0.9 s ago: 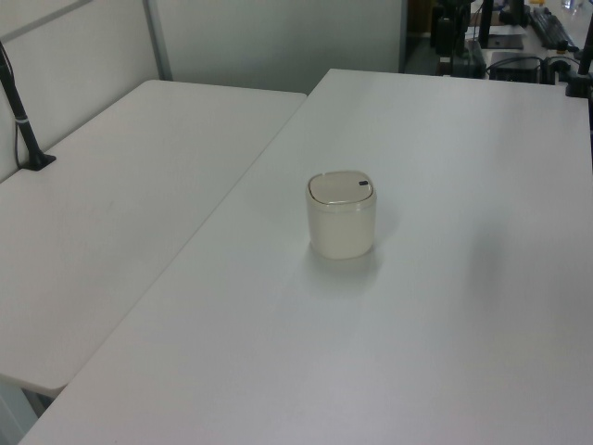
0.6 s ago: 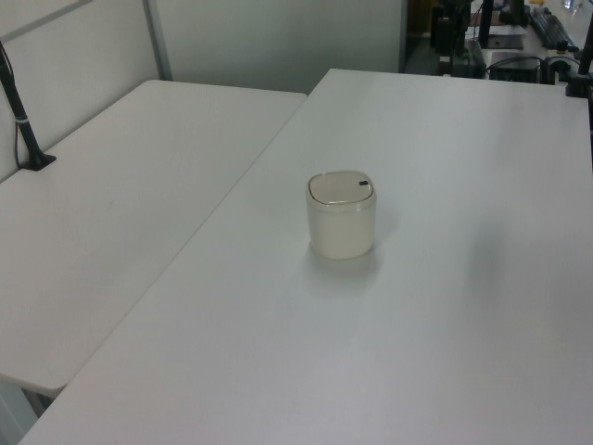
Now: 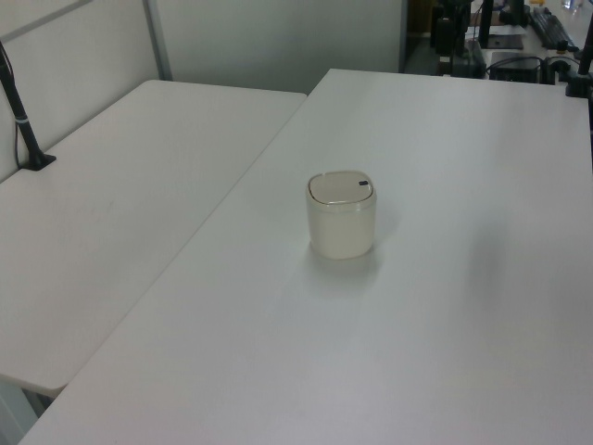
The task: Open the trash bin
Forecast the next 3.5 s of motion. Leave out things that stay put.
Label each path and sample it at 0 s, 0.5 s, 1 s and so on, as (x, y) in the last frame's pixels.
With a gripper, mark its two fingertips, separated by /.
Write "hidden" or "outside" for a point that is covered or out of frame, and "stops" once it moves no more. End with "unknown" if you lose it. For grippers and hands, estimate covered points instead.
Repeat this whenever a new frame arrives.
cream trash bin lid: (340, 187) (340, 187) (340, 187) (340, 187) (340, 188) (339, 187) (318, 171) (317, 170)
gripper: (458, 54)/(446, 73) (453, 68)/(450, 74) (434, 78)/(434, 78) (387, 128)/(387, 128) (362, 175)/(362, 175) (359, 180)/(359, 180) (375, 150)/(375, 151) (423, 79)/(422, 80)

